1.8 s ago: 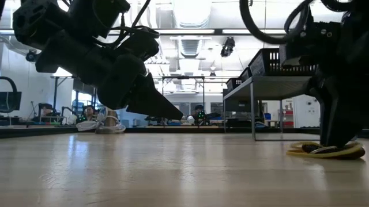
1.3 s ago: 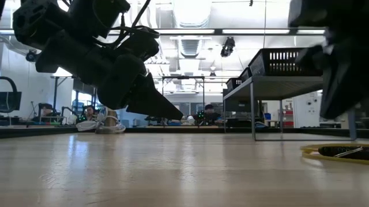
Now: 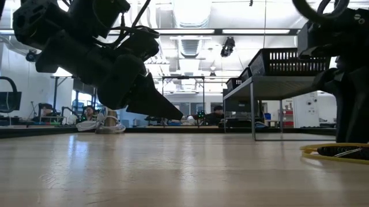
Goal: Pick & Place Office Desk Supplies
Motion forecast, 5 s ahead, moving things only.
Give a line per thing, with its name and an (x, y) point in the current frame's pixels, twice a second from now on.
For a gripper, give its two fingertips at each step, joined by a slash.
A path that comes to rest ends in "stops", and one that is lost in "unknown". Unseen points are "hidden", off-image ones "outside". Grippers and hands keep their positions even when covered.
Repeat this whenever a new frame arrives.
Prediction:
black coiled cable: (348, 152) (354, 151) (332, 138) (274, 24) (271, 33) hidden hidden hidden hidden hidden hidden
folded yellow cable: (339, 154) (341, 153) (334, 151) (334, 153) (334, 154) (334, 154) (334, 154) (334, 154) (334, 154) (334, 154) (311, 118)
robot's right gripper: (352, 147)/(344, 145) (362, 159)/(350, 156) (327, 130)/(326, 130) (272, 13)/(272, 13) (263, 31)/(264, 31) (273, 70)/(273, 70) (267, 68)/(271, 67) (254, 17)/(254, 23) (349, 78)/(336, 86) (338, 161)/(322, 153) (356, 177)/(356, 177)

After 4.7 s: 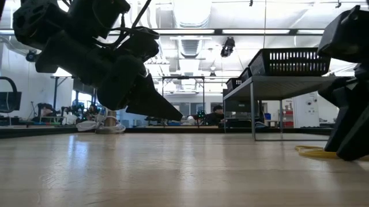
folded yellow cable: (334, 154) (296, 95) (266, 22) (271, 27) hidden hidden (272, 73) (272, 79) stops
long loose yellow cable: hidden hidden hidden hidden hidden hidden (261, 70) (263, 77) stops
black slotted plastic basket: (291, 62) (291, 62) (291, 62) (291, 62) (291, 62) (287, 61) (272, 56) stops
robot's right gripper: (349, 175)/(338, 170) (321, 108)/(321, 108) outside (273, 20)/(273, 20) (282, 28)/(283, 29) (301, 26)/(298, 32) outside outside (295, 13)/(295, 13) outside/(272, 0) (270, 30)/(268, 29)

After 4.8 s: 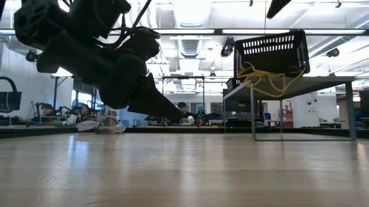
folded yellow cable: (272, 79) (272, 79) (314, 118) (321, 139) (314, 143) hidden hidden hidden hidden hidden hidden
long loose yellow cable: (263, 78) (263, 78) (264, 65) (258, 29) (274, 33) (266, 75) (229, 118) (223, 126) (223, 126) (215, 116) (194, 91)
black slotted plastic basket: (272, 55) (272, 55) (274, 58) (270, 31) (283, 29) (275, 70) (243, 119) (237, 129) stops
robot's left gripper: (179, 115)/(181, 116) (178, 116)/(181, 118) (178, 116)/(180, 118) (178, 116)/(180, 117) (159, 89)/(159, 88) (149, 81)/(147, 79) (149, 80)/(147, 79) (150, 79)/(148, 77) (148, 82)/(146, 81) stops
robot's right gripper: (271, 17)/(270, 17) (272, 43)/(271, 41) (275, 49)/(275, 49) (270, 49)/(270, 50) (282, 32)/(282, 32) (285, 116)/(285, 116) (248, 114)/(248, 118) (237, 9)/(230, 31) (194, 57)/(194, 74) (192, 80)/(192, 86) (198, 13)/(198, 14)

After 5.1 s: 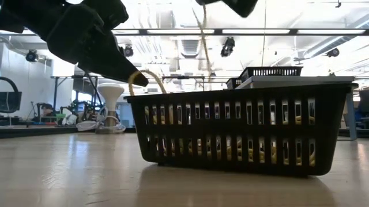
folded yellow cable: hidden hidden hidden hidden hidden hidden (269, 51) (253, 25) (246, 29) (253, 63) (257, 85)
long loose yellow cable: (190, 86) (184, 95) (193, 126) stops
robot's right gripper: (202, 3)/(202, 3) (209, 43)/(209, 43) (266, 46)/(254, 64) (367, 109)/(352, 105) (300, 123)/(297, 122) (315, 145)/(312, 143) (311, 123)/(311, 123) outside (214, 34)/(213, 35) (218, 54)/(218, 55) (318, 21)/(274, 51)

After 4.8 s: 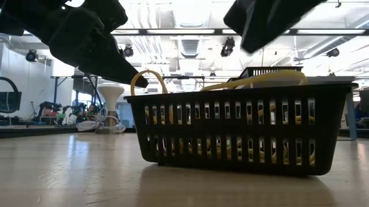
folded yellow cable: (257, 83) (257, 85) (257, 85) (240, 114) (231, 135) (231, 138) (231, 138) (231, 138) (231, 138) (231, 138) (235, 139)
long loose yellow cable: (193, 126) (193, 126) (193, 126) (190, 126) (187, 126) (187, 126) (192, 129) (204, 134) (209, 137) (208, 137) (213, 137)
black slotted plastic basket: (239, 129) (239, 129) (239, 129) (230, 129) (225, 129) (225, 129) (225, 129) (225, 129) (225, 129) (225, 129) (230, 129)
robot's right gripper: (274, 29)/(250, 51) (340, 52)/(285, 64) (314, 79)/(276, 80) (263, 62)/(262, 62) (232, 87)/(229, 87) (168, 3)/(167, 32) (142, 81)/(146, 96) (200, 96)/(200, 96) (224, 69)/(222, 76) (250, 92)/(251, 93) (247, 120)/(247, 120)

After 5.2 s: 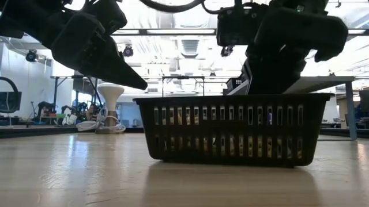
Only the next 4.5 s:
folded yellow cable: (238, 139) (262, 53) (282, 56) (294, 61) (293, 64) (291, 67) stops
long loose yellow cable: (216, 137) (248, 50) (270, 53) (280, 59) (281, 62) stops
black slotted plastic basket: (232, 129) (258, 48) (279, 52) (291, 57) (290, 61) (289, 65) stops
robot's right gripper: (245, 121)/(245, 121) (260, 42)/(260, 42) (283, 41)/(282, 41) (290, 57)/(290, 57) (288, 59)/(288, 59) (288, 59)/(286, 59) (284, 45)/(283, 47) (322, 45)/(319, 47) (327, 58)/(325, 58) (329, 54)/(328, 54)

